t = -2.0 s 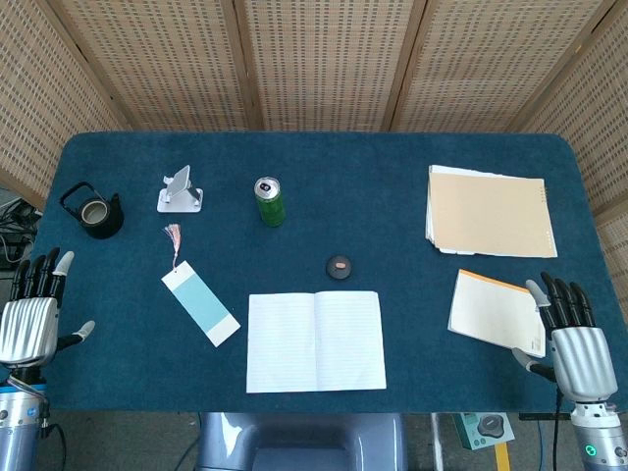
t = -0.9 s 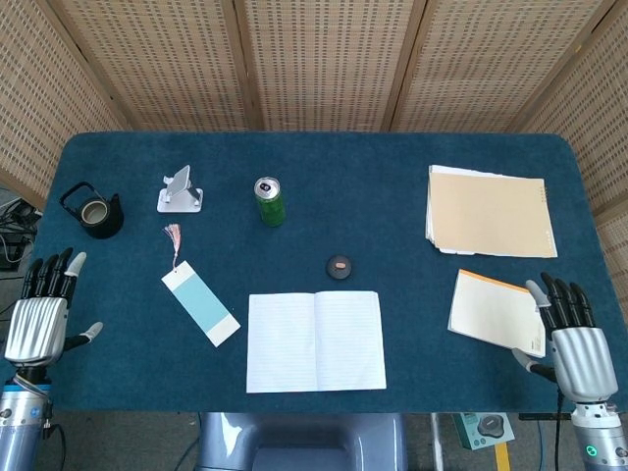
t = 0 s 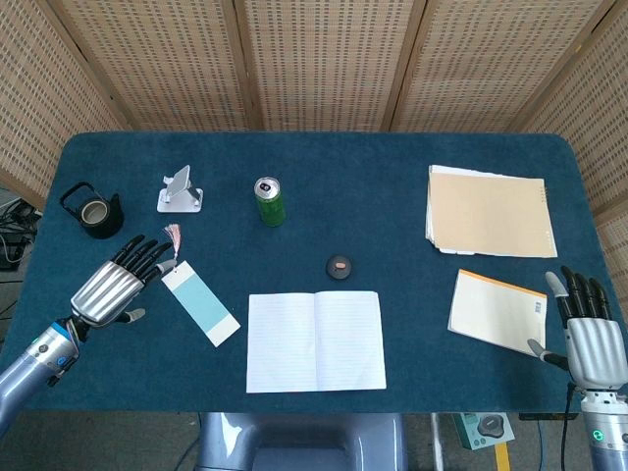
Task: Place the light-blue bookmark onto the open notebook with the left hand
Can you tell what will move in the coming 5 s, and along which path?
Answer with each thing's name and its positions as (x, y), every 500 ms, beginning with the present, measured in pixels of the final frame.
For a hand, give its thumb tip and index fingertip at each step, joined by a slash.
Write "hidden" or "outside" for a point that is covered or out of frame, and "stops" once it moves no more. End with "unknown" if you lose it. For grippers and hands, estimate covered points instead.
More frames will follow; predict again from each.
light-blue bookmark with pink tassel: (200, 301) (200, 301) (200, 301) (200, 301) (200, 301) (200, 301) (200, 301) (199, 302) (201, 305) (229, 292) (272, 312)
left robot hand: (143, 311)/(175, 262) (159, 314)/(185, 277) (173, 315)/(203, 281) (178, 316)/(209, 283) (183, 317)/(213, 285) (185, 317)/(216, 287) (186, 317)/(218, 287) (187, 316)/(216, 289) (190, 317)/(218, 292) (218, 304)/(246, 284) (267, 319)/(291, 311)
right robot hand: (529, 340)/(548, 273) (533, 338)/(551, 271) (533, 338)/(551, 271) (534, 337)/(554, 271) (535, 337)/(554, 271) (535, 338)/(553, 271) (534, 338)/(552, 272) (532, 339)/(551, 272) (532, 338)/(551, 272) (536, 337)/(556, 269) (543, 336)/(567, 268)

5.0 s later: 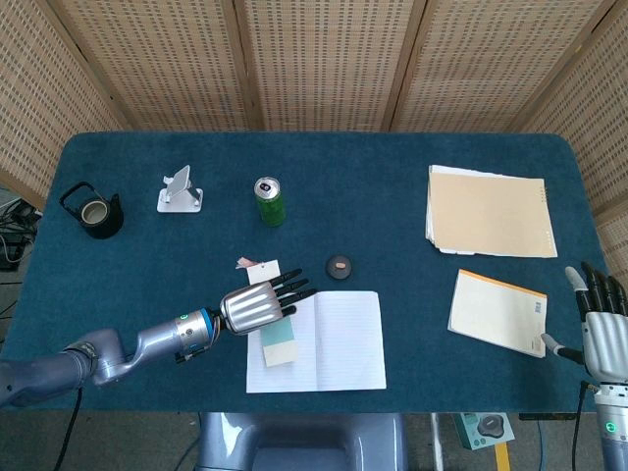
light-blue bookmark with pink tassel: (272, 312) (284, 328) (287, 338) (292, 336) (292, 336) (292, 336) (296, 337) stops
left robot hand: (267, 319)/(291, 311) (283, 331)/(305, 328) (286, 339)/(310, 340) (297, 338)/(333, 334) (278, 334)/(311, 327) (265, 335)/(296, 329) (268, 340)/(296, 336) (269, 339)/(296, 335) (269, 339)/(297, 335) (273, 339)/(300, 336) (259, 311)/(288, 288)

